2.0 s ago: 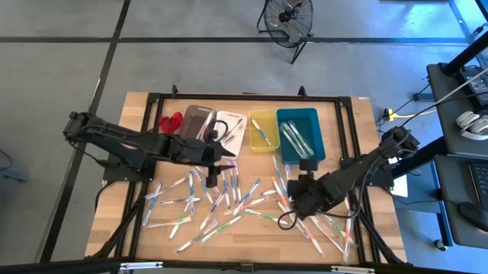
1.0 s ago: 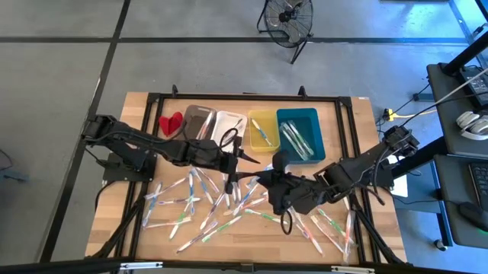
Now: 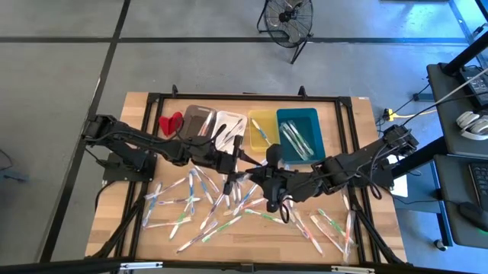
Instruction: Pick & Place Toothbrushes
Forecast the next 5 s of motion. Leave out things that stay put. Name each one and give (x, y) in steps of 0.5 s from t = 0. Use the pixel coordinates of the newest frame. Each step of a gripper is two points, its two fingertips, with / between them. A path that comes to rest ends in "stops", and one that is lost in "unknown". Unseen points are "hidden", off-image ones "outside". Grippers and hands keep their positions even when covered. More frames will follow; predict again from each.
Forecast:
blue wrapped toothbrush: (252, 172) (253, 161) (254, 150) (256, 138) (264, 133) (266, 136) stops
robot's left gripper: (262, 166)/(260, 175) (261, 170)/(261, 172) (259, 161)/(259, 162) (256, 132)/(256, 133) (265, 130)/(265, 130) (263, 125)/(262, 126) (261, 129)/(261, 129) (263, 132)/(262, 132) (268, 133)/(264, 135) (269, 126)/(264, 129) (265, 123)/(261, 129)
robot's right gripper: (246, 175)/(246, 172) (246, 177)/(246, 167) (264, 184)/(267, 162) (277, 186)/(281, 166) (283, 180)/(291, 161) (285, 180)/(293, 162) (286, 178)/(294, 161) (286, 178)/(294, 161) (286, 178)/(294, 162) (287, 178)/(294, 162) (288, 182)/(293, 166)

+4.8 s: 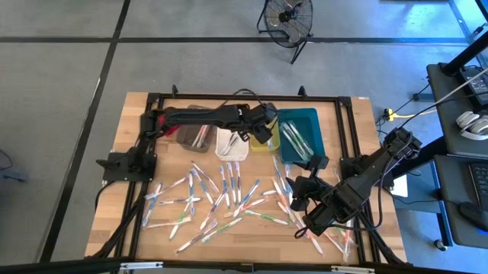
robot's left gripper: (269, 121)/(264, 124) (249, 132)/(247, 139) (236, 160)/(234, 167) (239, 169)/(237, 176) (240, 178)/(238, 185) (238, 185)/(236, 193) (235, 192)/(233, 199) (235, 192)/(233, 200) (236, 195)/(234, 203) (239, 198)/(237, 205) (238, 200)/(236, 207)
robot's right gripper: (287, 177)/(294, 162) (286, 188)/(289, 171) (290, 192)/(292, 177) (285, 204)/(288, 189) (284, 206)/(287, 193) (281, 206)/(287, 194) (280, 209)/(286, 199) (281, 207)/(286, 199) (283, 205)/(285, 202) (281, 203)/(282, 202) (275, 203)/(275, 202)

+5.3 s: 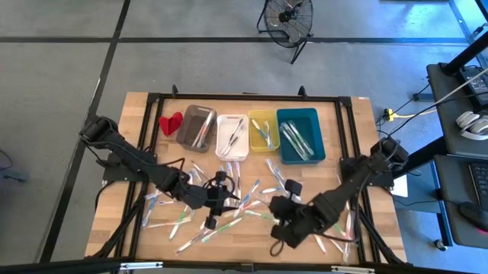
orange wrapped toothbrush: (274, 209) (266, 215) (261, 215) (258, 212) (254, 206) (251, 201) (239, 177) (217, 136) (206, 120) (205, 123) (203, 125)
robot's left gripper: (240, 200)/(239, 208) (255, 206)/(254, 215) (258, 209)/(257, 218) (260, 208)/(258, 217) (260, 209)/(259, 213) (259, 211)/(259, 213) (243, 183)/(243, 184) (218, 127)/(219, 128) (203, 104)/(204, 105) (203, 111)/(204, 112) (203, 117)/(204, 117)
robot's right gripper: (269, 206)/(270, 204) (265, 215)/(265, 213) (264, 215)/(264, 213) (262, 212)/(263, 211) (262, 213)/(262, 211) (263, 220)/(264, 213) stops

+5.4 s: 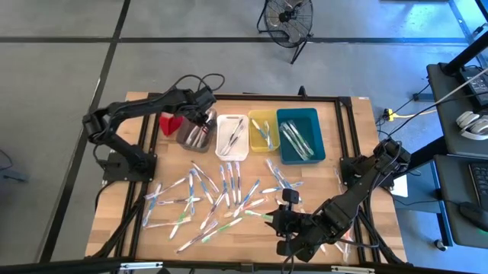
robot's left gripper: (203, 120)/(203, 121) (202, 123)/(203, 124) (200, 122)/(204, 125) (200, 123)/(205, 128) (212, 141)/(213, 149) (212, 175)/(209, 184) (214, 178)/(211, 186) (214, 180)/(211, 187) (214, 181)/(211, 188) (214, 182)/(212, 187) (212, 183)/(212, 183)

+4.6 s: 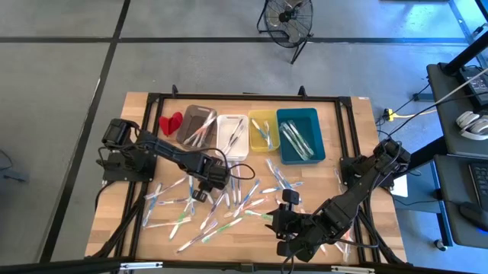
dark purple wrapped toothbrush: hidden hidden (213, 177) (233, 148) (245, 124) (241, 116) (237, 122) (238, 126) (237, 128) (237, 131) (236, 133)
robot's left gripper: (214, 182)/(212, 185) (211, 181)/(211, 182) (214, 178)/(214, 178) (241, 155)/(241, 155) (254, 119)/(254, 119) (248, 112)/(248, 112) (242, 116)/(242, 116) (243, 120)/(243, 120) (244, 121)/(244, 121) (243, 126)/(243, 126) (243, 128)/(244, 129)
robot's right gripper: (266, 224)/(267, 214) (266, 224)/(267, 215) (266, 223)/(267, 216) (267, 220)/(267, 217) (282, 186)/(282, 186) (294, 167)/(294, 167) (297, 158)/(297, 158) (296, 150)/(296, 150) stops

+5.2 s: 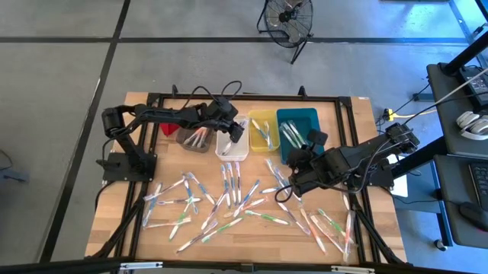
robot's left gripper: (243, 128)/(244, 130) (241, 126)/(245, 130) (240, 110)/(243, 115) (236, 112)/(239, 118) (235, 114)/(238, 121) (234, 115)/(237, 122) (233, 117)/(236, 123) (234, 119)/(237, 126) (234, 119)/(237, 126) (234, 120)/(237, 126) (235, 128)/(237, 135)
robot's right gripper: (295, 152)/(296, 150) (294, 161)/(297, 153) (295, 178)/(296, 170) (297, 188)/(299, 179) (295, 191)/(298, 183) (294, 197)/(297, 190) (296, 198)/(300, 190) (295, 202)/(299, 195) (296, 198)/(299, 193) (298, 195)/(299, 194) (299, 192)/(299, 191)

